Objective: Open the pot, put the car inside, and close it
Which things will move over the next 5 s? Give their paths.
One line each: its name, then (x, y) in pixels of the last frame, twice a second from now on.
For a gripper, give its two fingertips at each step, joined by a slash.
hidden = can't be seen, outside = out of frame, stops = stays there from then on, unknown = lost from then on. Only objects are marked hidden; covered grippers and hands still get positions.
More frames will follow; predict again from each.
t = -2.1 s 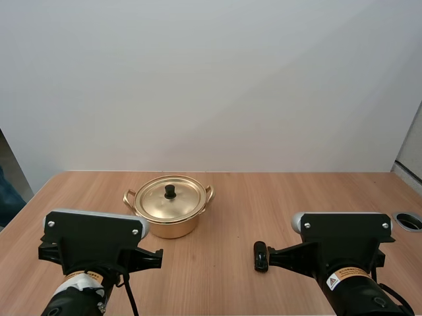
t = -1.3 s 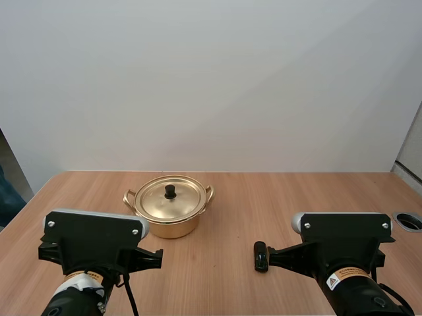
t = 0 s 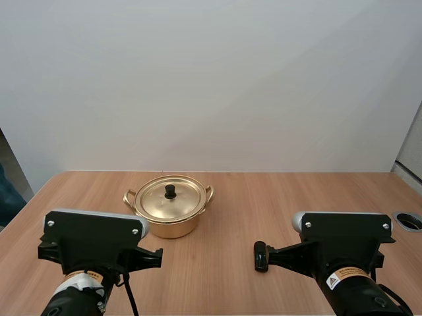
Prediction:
gold pot lid with black knob: (170, 199) (170, 199) (170, 199) (170, 199) (170, 199) (170, 199) (171, 188) (174, 160) (164, 110) (152, 54) (145, 21)
robot's left gripper: (119, 226)/(119, 226) (101, 157)/(101, 157) (150, 144)/(150, 144) (156, 124)/(159, 126) (150, 168)/(173, 174) (160, 175)/(182, 180) (163, 186)/(181, 194) (169, 170)/(178, 174) (147, 46)/(161, 49) (130, 3)/(148, 6) (131, 4)/(149, 8)
robot's right gripper: (308, 233)/(308, 233) (346, 189)/(346, 189) (405, 162)/(405, 162) (343, 174)/(343, 174) (306, 182)/(307, 182) (304, 184)/(305, 184) (304, 184)/(305, 184) (302, 187)/(302, 187) (263, 222)/(286, 215) (252, 242)/(275, 234) (252, 254)/(274, 246)

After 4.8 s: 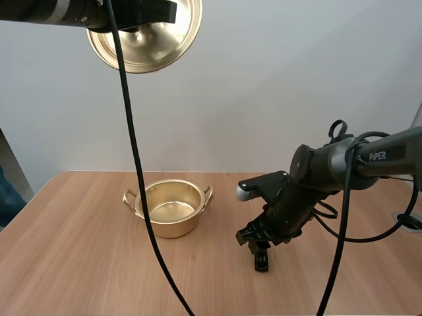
gold pot lid with black knob: (144, 21) (147, 20) (145, 20) (142, 18) (143, 0) (150, 0) (139, 0) (159, 85) (174, 160) (172, 182) (170, 193)
black toy car: (261, 256) (264, 256) (244, 217) (198, 161) (177, 201) (163, 217) (161, 221) (161, 221) (161, 221) (161, 221) hidden
robot's left gripper: (131, 4)/(149, 8) (132, 3)/(151, 7) (132, 7)/(150, 11) (124, 3)/(142, 2) outside outside outside (143, 92)/(155, 97) (171, 145)/(179, 151) (172, 175)/(179, 179) (168, 192)/(175, 197)
robot's right gripper: (252, 249)/(274, 241) (252, 260)/(274, 251) (256, 237)/(268, 231) (191, 165)/(203, 158) (170, 198)/(180, 190) (160, 212)/(171, 201) (190, 146)/(190, 146) (274, 96)/(274, 96) (317, 103)/(317, 103) (323, 104)/(323, 104) (322, 105)/(322, 105)

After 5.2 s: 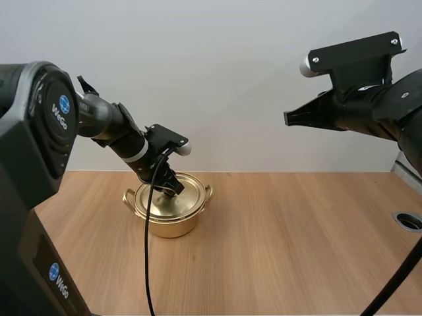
robot's left gripper: (168, 193)/(175, 198) (165, 189)/(178, 197) (156, 144)/(182, 155) (123, 131)/(159, 135) (151, 105)/(197, 111) (131, 100)/(186, 108) (107, 189)/(152, 187) (96, 227)/(138, 220) (104, 227)/(116, 227) (111, 231)/(111, 231) (111, 231)/(111, 231)
robot's right gripper: (322, 105)/(322, 105) (322, 105)/(322, 105) (320, 111)/(320, 111) (301, 109)/(301, 109) (310, 105)/(310, 105) (304, 132)/(304, 132) (296, 129)/(296, 129) (301, 149)/(301, 149) (293, 175)/(293, 175) (289, 218)/(289, 218) (296, 232)/(296, 232)

